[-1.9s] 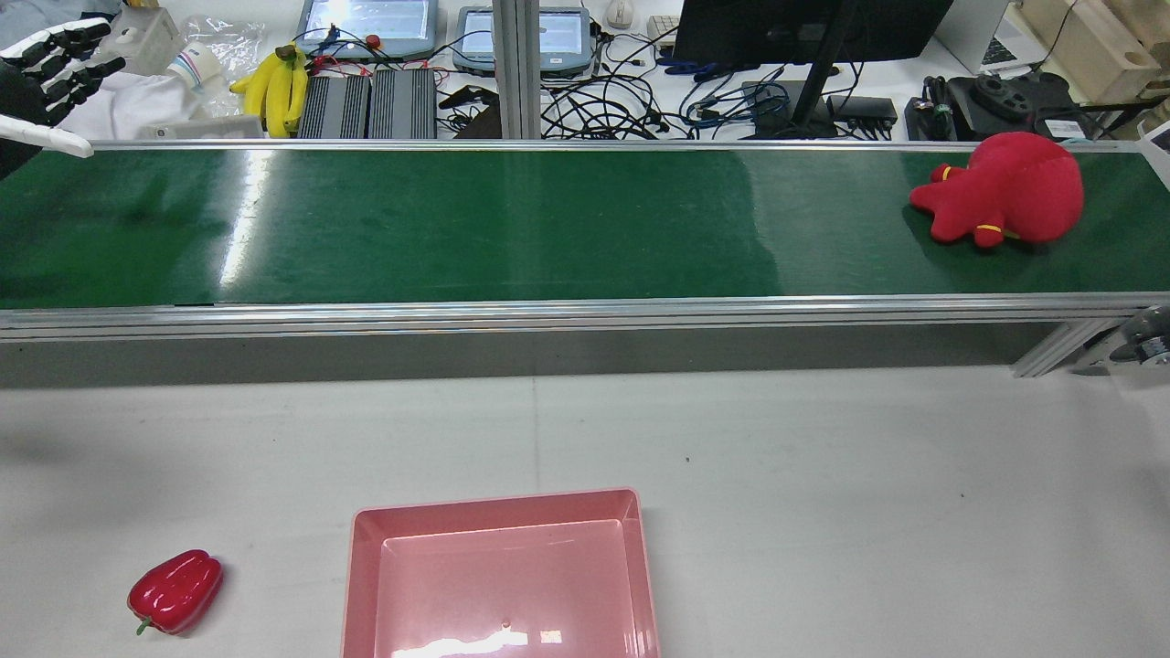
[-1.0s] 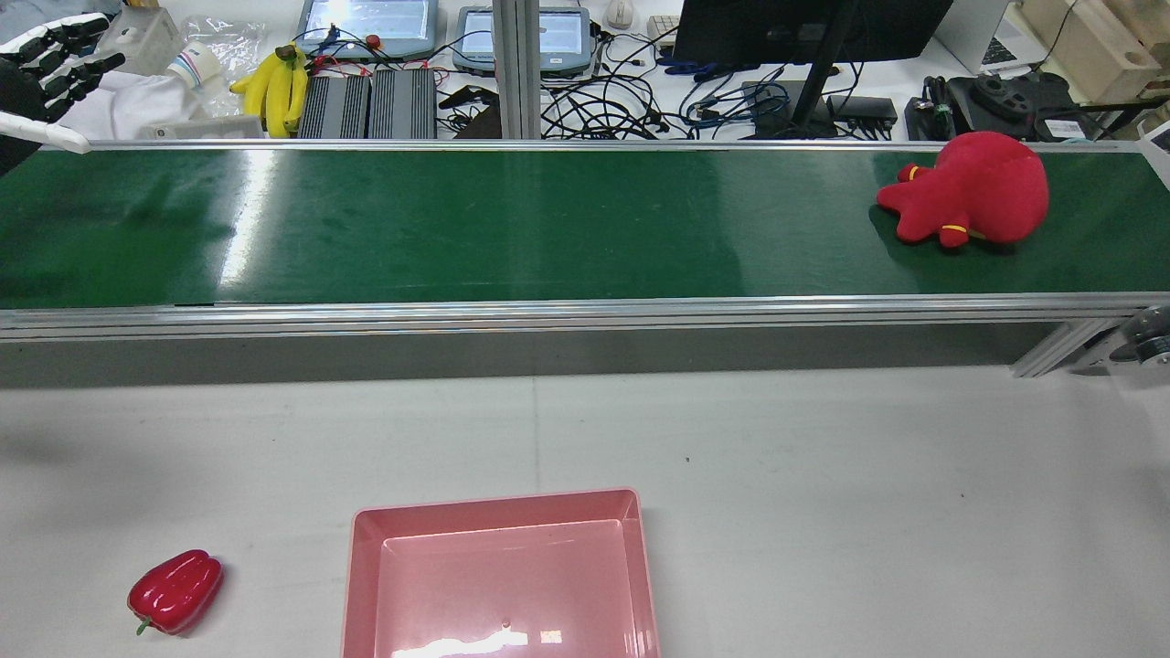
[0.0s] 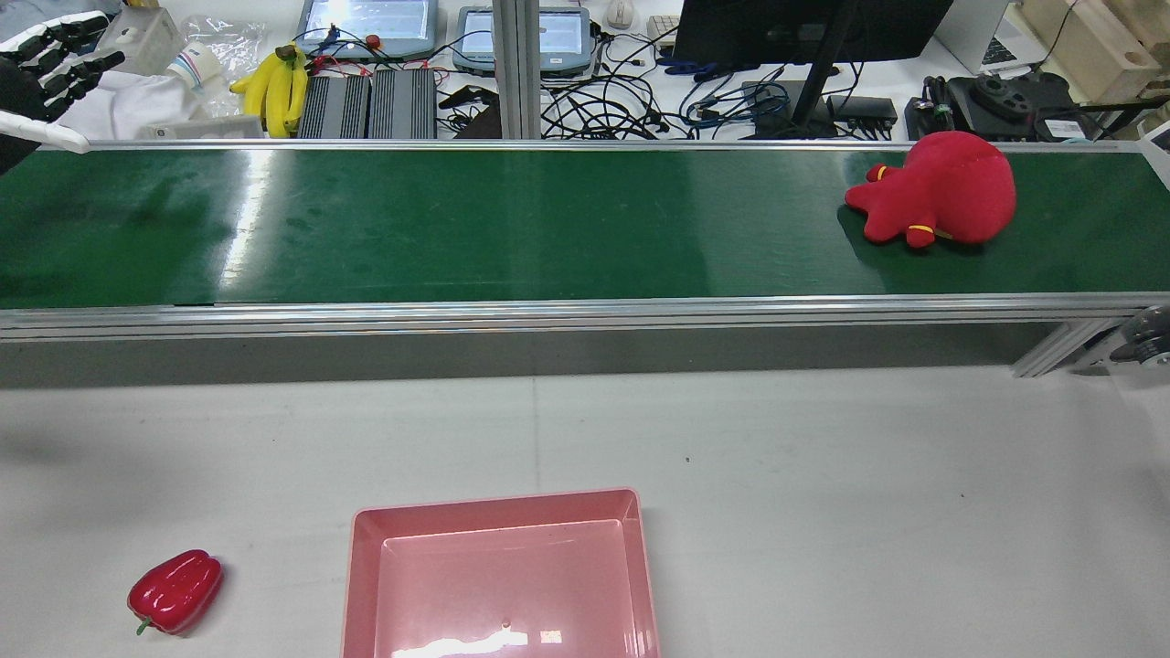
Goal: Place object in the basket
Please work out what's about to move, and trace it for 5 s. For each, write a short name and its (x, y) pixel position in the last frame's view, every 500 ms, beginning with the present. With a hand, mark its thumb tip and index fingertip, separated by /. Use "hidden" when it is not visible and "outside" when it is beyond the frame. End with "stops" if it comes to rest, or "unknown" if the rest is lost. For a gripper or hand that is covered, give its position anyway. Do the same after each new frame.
red plush octopus: (938, 190) (911, 190) (890, 190) (873, 190) (849, 190) (827, 190) (807, 190) (789, 190) (769, 190) (747, 190) (725, 190)
robot hand: (86, 148)/(106, 20) (83, 145)/(102, 13) (80, 143)/(99, 10) (80, 144)/(98, 10) (84, 148)/(100, 14) (84, 152)/(99, 18) (83, 154)/(99, 20) (81, 153)/(99, 20) (79, 148)/(97, 18) (57, 126)/(75, 1) (22, 110)/(42, 0)

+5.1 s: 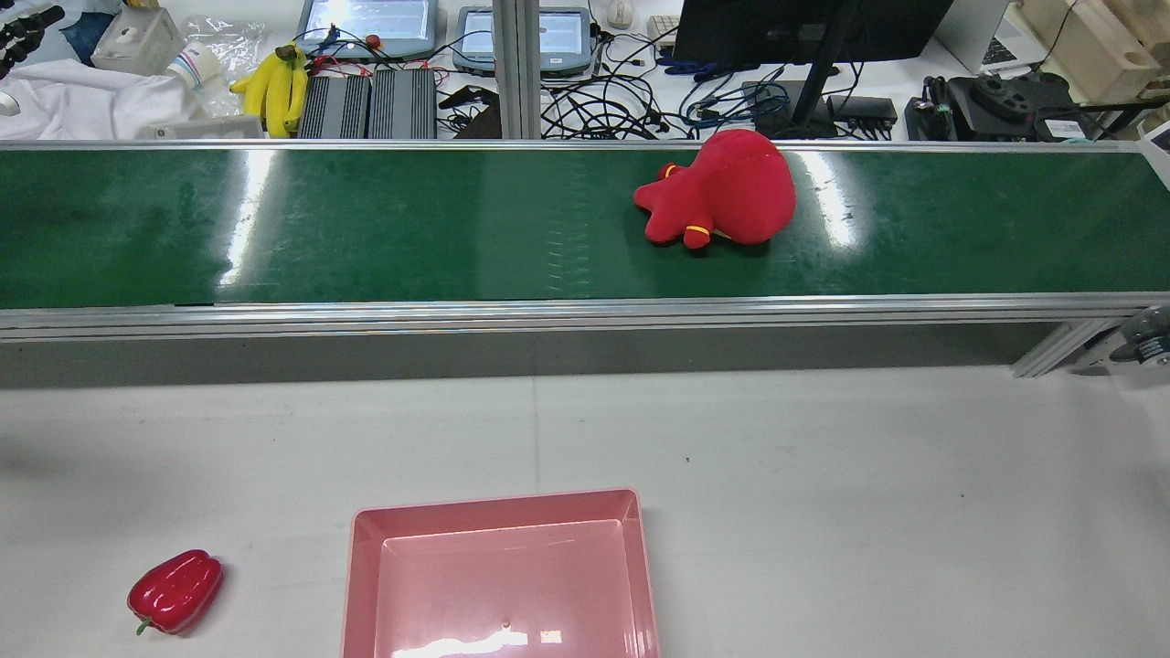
red plush octopus: (722, 190) (701, 190) (684, 190) (665, 190) (640, 190) (616, 190) (594, 190) (573, 190) (550, 190) (527, 190) (504, 190)
robot hand: (18, 108)/(38, 0) (41, 128)/(58, 0) (48, 135)/(64, 0) (19, 136)/(40, 0) outside outside outside outside outside outside (95, 177)/(115, 44)

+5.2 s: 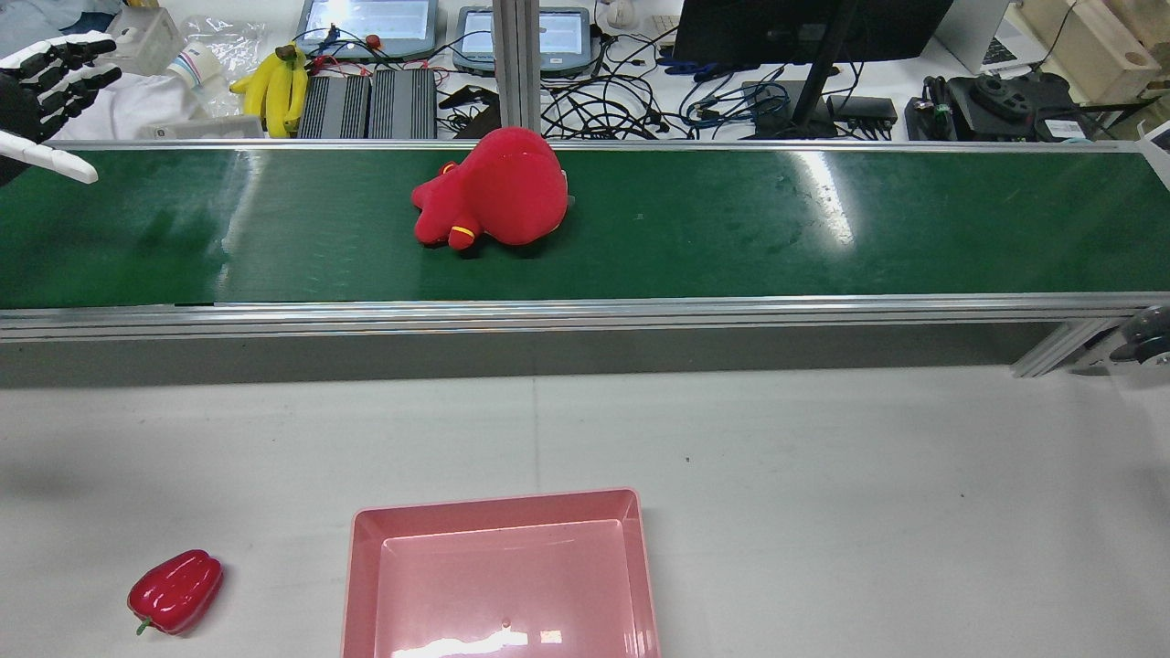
red plush octopus: (495, 190) (479, 190) (457, 190) (433, 190) (411, 190) (383, 190) (364, 190) (346, 190) (325, 190) (303, 190) (270, 190)
robot hand: (95, 177)/(115, 44) (98, 170)/(117, 39) (102, 160)/(119, 33) (104, 160)/(118, 34) (102, 163)/(117, 36) (101, 166)/(116, 40) (102, 171)/(117, 43) (102, 173)/(117, 45) (113, 186)/(127, 55) (127, 202)/(140, 69) (180, 218)/(194, 85)

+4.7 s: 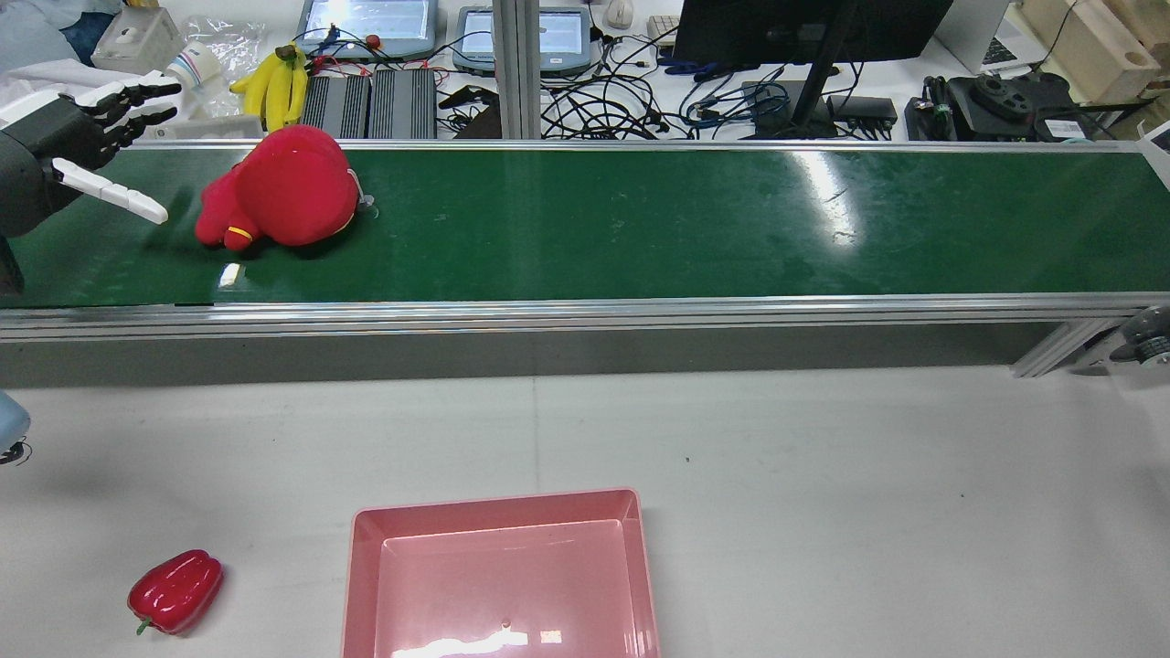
red plush octopus: (283, 190) (264, 190) (243, 190) (218, 192) (200, 201) (182, 212) (246, 290) (327, 383) (410, 478) (472, 544) (506, 571)
robot hand: (165, 219)/(181, 88) (187, 218)/(200, 84) (205, 219)/(218, 86) (225, 234)/(242, 117) (223, 224)/(223, 129) (218, 211)/(198, 139) (285, 289)/(270, 216) (368, 388)/(363, 309) (450, 486)/(451, 401) (490, 544)/(504, 434) (476, 550)/(518, 393)

